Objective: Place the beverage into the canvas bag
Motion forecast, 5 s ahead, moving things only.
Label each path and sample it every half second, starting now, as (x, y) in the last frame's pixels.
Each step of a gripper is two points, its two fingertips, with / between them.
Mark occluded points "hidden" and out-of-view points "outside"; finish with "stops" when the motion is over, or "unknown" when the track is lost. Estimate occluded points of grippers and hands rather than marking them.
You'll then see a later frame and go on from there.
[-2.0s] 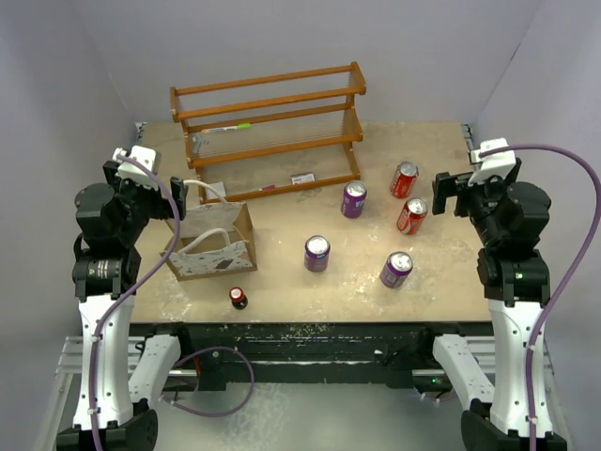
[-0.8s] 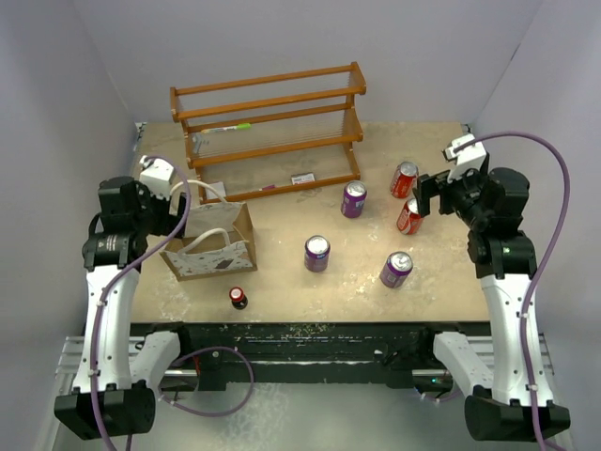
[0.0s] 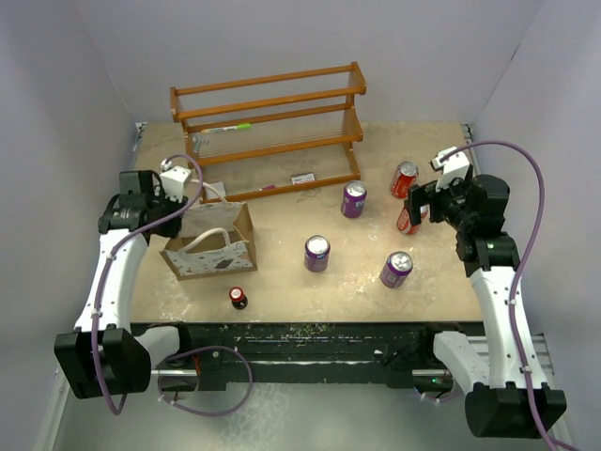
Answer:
canvas bag with white handles: (212, 240) (226, 234) (267, 232) (256, 232) (255, 232) (256, 233) (257, 233) (260, 235) (265, 237) stops
purple soda can: (316, 254) (316, 254) (316, 254) (316, 254) (316, 254) (319, 257) (317, 246) (306, 225) (288, 218) (270, 214) (261, 217)
robot's left gripper: (170, 224)/(179, 227) (202, 219)/(202, 219) (245, 207)/(245, 207) (227, 206)/(237, 209) (215, 203)/(237, 209) (222, 214)/(237, 219) (224, 215)/(237, 220) (235, 218)/(237, 218) (245, 224)/(247, 225) (234, 219)/(244, 225) (233, 219)/(238, 222)
robot's right gripper: (406, 200)/(441, 185) (404, 199)/(438, 184) (373, 220)/(396, 195) (329, 255)/(339, 224) (312, 268)/(319, 238) (315, 265)/(320, 244) (316, 262)/(322, 240) (306, 218)/(312, 191) (285, 222)/(288, 197) (270, 223)/(273, 197) (260, 228)/(265, 205)

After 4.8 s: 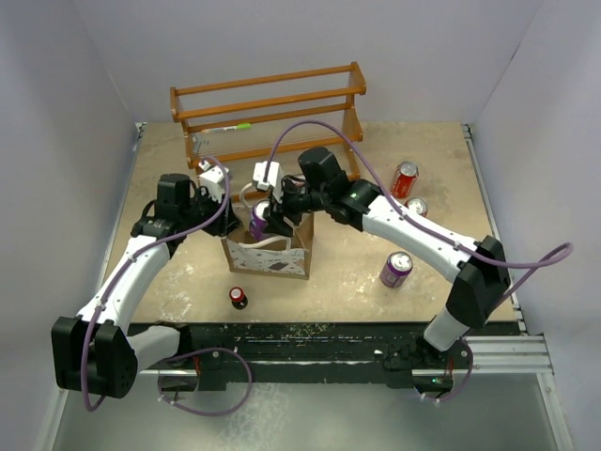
purple soda can: (262, 219) (260, 213) (257, 219) (254, 223) (252, 225) (250, 225) stops
robot's left gripper: (233, 219)/(240, 222) (230, 219)/(238, 223) (214, 216)/(234, 221) (216, 202)/(234, 200) (227, 208)/(238, 204) stops
robot's right gripper: (262, 228)/(266, 203) (257, 221)/(264, 198) (254, 225)/(262, 203) (252, 232)/(259, 210) (251, 236)/(257, 215) (247, 237)/(253, 216) (244, 235)/(250, 215) (243, 236)/(250, 216) (240, 231)/(249, 207) (240, 230)/(249, 206) (246, 223)/(254, 197)

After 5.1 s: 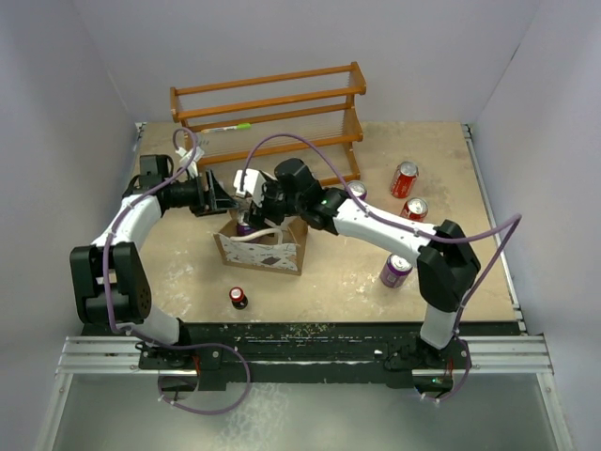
purple soda can: (353, 199) (353, 199) (353, 199) (353, 199) (353, 199) (353, 199) (353, 199) (353, 199) (353, 200) (356, 203) (352, 183)
robot's left gripper: (227, 208)/(239, 204) (217, 194)/(234, 194) (209, 185)/(229, 196) (236, 170)/(248, 185) (243, 167)/(252, 174) (243, 167)/(252, 169) (244, 168)/(253, 171) (247, 177)/(256, 180) (246, 176)/(257, 180) (245, 173)/(258, 178) (242, 172)/(255, 179)
robot's right gripper: (250, 225)/(257, 198) (274, 225)/(281, 194) (340, 223)/(354, 196) (361, 255)/(372, 225) (360, 231)/(375, 204) (354, 203)/(375, 181) (346, 204)/(365, 186) (344, 199)/(358, 184) (344, 199)/(358, 186) (348, 202)/(361, 189) (348, 177)/(362, 160)

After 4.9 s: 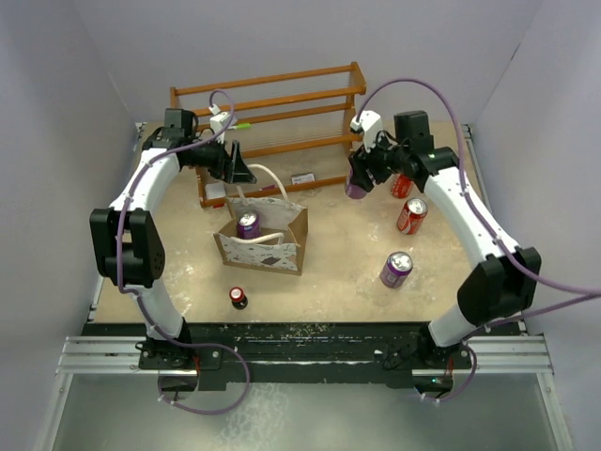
purple soda can: (358, 181) (315, 194) (274, 208) (268, 216) (262, 226) (258, 231) (255, 236) (254, 240) (252, 243) stops
robot's left gripper: (243, 173)/(256, 179) (236, 171)/(248, 178) (235, 170)/(245, 175) (236, 169)/(245, 174) (237, 171)/(245, 175) (240, 173)/(247, 177) stops
robot's right gripper: (350, 180)/(365, 164) (313, 195)/(322, 173) (271, 210)/(275, 186) (260, 218)/(265, 195) (253, 232)/(257, 210) (245, 243)/(248, 221) (244, 242)/(250, 222) (247, 249)/(254, 229) (245, 250)/(252, 231) stops

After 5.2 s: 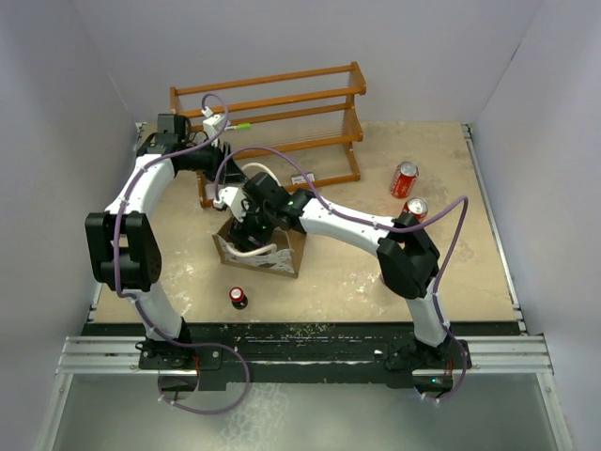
red cola can: (411, 216) (411, 216) (411, 216) (411, 216) (411, 216) (411, 216) (411, 216) (411, 216) (411, 216) (411, 220) (381, 210)
robot's right gripper: (243, 253)/(251, 231) (241, 253)/(250, 229) (238, 245)/(247, 220) (236, 233)/(245, 208) (269, 203)/(281, 176) (364, 196)/(385, 178) (407, 197)/(436, 185) (404, 210)/(431, 200) (403, 216)/(427, 206) (404, 217)/(423, 208) (405, 192)/(425, 182)

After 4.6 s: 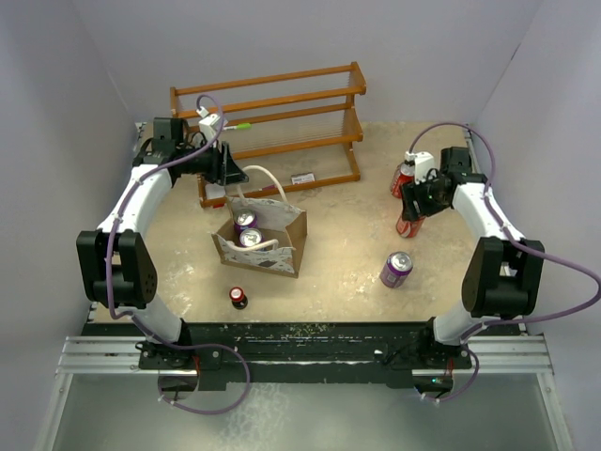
red cola can: (411, 220) (374, 208) (336, 196) (302, 196) (282, 206) (268, 213) (268, 216) (269, 222) (269, 227) (269, 229) (269, 232)
robot's right gripper: (404, 217)/(422, 208) (403, 185)/(423, 173) (346, 189)/(360, 168) (290, 205)/(297, 181) (262, 212)/(269, 188) (264, 217)/(270, 193) (265, 221)/(271, 198) (265, 225)/(270, 203) (265, 231)/(270, 209) (266, 234)/(270, 212) (267, 236)/(271, 215)

